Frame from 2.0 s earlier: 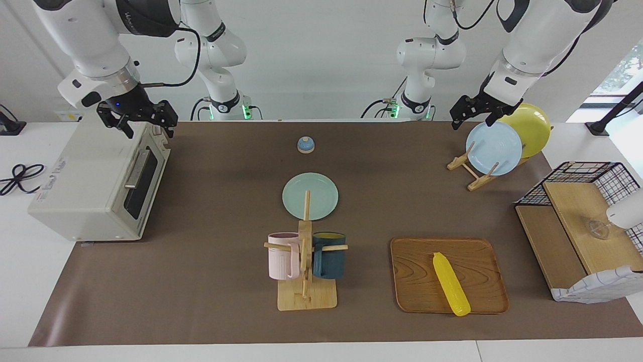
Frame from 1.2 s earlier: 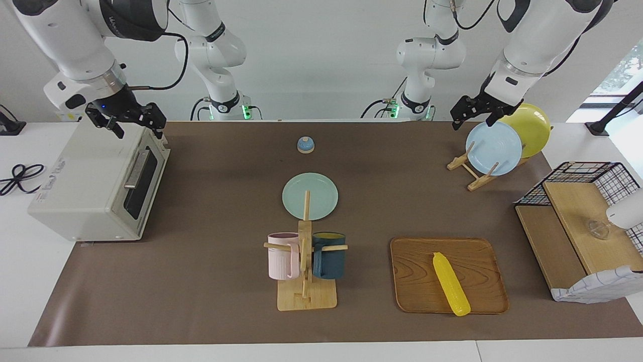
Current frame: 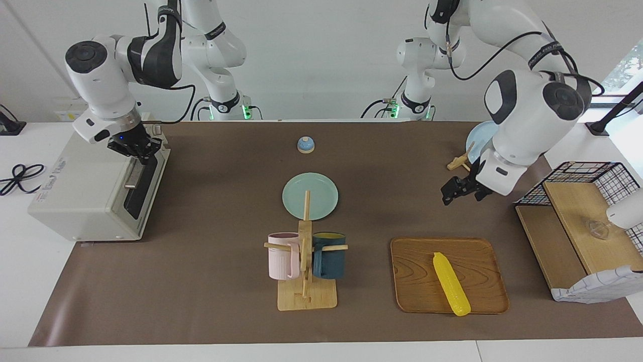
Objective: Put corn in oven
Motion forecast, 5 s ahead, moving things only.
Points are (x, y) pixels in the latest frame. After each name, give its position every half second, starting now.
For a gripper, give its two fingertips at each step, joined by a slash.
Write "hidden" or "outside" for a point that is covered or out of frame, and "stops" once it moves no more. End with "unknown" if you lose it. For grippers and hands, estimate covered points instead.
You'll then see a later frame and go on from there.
yellow corn cob: (451, 285) (451, 285) (451, 285) (451, 285) (452, 280) (453, 268) (447, 244) (397, 190) (337, 178) (316, 180) (311, 191)
glass-paneled oven door: (145, 182) (145, 182) (145, 182) (146, 182) (153, 184) (166, 190) (175, 196) stops
robot's left gripper: (449, 202)/(478, 198) (442, 253)/(471, 248) (444, 277)/(473, 272) (440, 285)/(468, 279) (440, 287)/(465, 282) (452, 286)/(466, 283) (440, 247)/(455, 244) (389, 193)/(403, 190) (325, 177)/(339, 176) (306, 182)/(320, 181) (300, 190)/(314, 189)
robot's right gripper: (144, 162)/(144, 162) (141, 162)/(141, 162) (139, 162)/(139, 162) (140, 163)/(141, 163) (160, 168)/(160, 168) (192, 184)/(193, 184) (204, 195)/(204, 195) (205, 196)/(205, 196) (212, 195)/(213, 195) (221, 195)/(231, 194) (211, 195)/(239, 192)

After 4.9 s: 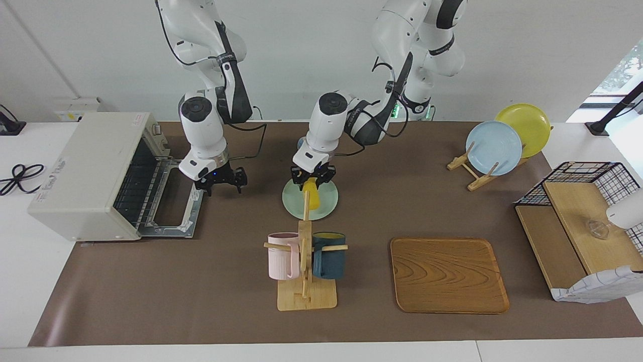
yellow corn cob: (311, 191) (312, 191) (312, 194) (312, 195) (311, 196) (311, 196) (311, 196) (313, 192) (291, 190) (246, 184) (199, 179)
pale green plate: (309, 196) (309, 196) (309, 196) (309, 196) (309, 196) (309, 196) (309, 196) (311, 193) (290, 191) (246, 184) (201, 179)
robot's left gripper: (300, 190)/(314, 189) (300, 191)/(315, 190) (303, 191)/(329, 189) (360, 177)/(387, 173) (434, 161)/(462, 157) (448, 137)/(477, 132) (454, 135)/(485, 131) (451, 136)/(482, 133) stops
robot's right gripper: (211, 195)/(238, 193) (217, 193)/(245, 190) (219, 193)/(247, 189) (239, 182)/(269, 179) (323, 181)/(351, 181) (331, 185)/(356, 184) (328, 184)/(346, 183) (332, 186)/(336, 185) (320, 186)/(320, 186) (282, 187)/(282, 187) (228, 174)/(229, 174)

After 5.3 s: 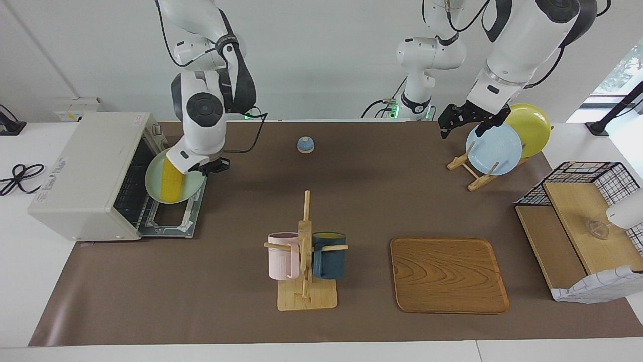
yellow corn cob: (172, 176) (144, 183) (136, 185) (142, 183) (148, 182) (148, 182) (148, 182) (148, 182) (143, 181) (135, 179) (127, 179)
pale green plate: (175, 176) (148, 183) (139, 185) (142, 184) (144, 184) (144, 184) (144, 184) (144, 184) (140, 183) (132, 182) (123, 181)
glass-paneled oven door: (176, 198) (176, 198) (176, 198) (176, 198) (176, 198) (176, 198) (176, 198) (176, 198) (173, 195) (165, 189) (148, 182)
robot's right gripper: (203, 174)/(204, 175) (174, 181)/(175, 181) (169, 182)/(169, 182) (164, 182)/(178, 181) (189, 183)/(193, 182) (211, 196)/(212, 196) (208, 200)/(208, 200) (205, 201)/(206, 201) (202, 198)/(203, 198) (186, 185)/(187, 185) (147, 170)/(148, 170)

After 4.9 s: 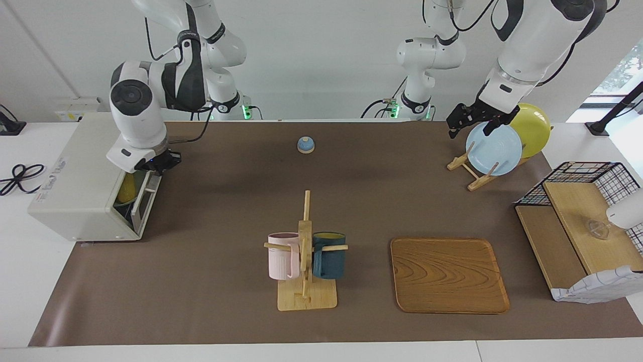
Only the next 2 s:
robot's right gripper: (157, 173)/(157, 173) (136, 161)/(143, 161) (130, 144)/(166, 139) (140, 139)/(176, 135) (142, 136)/(178, 133)

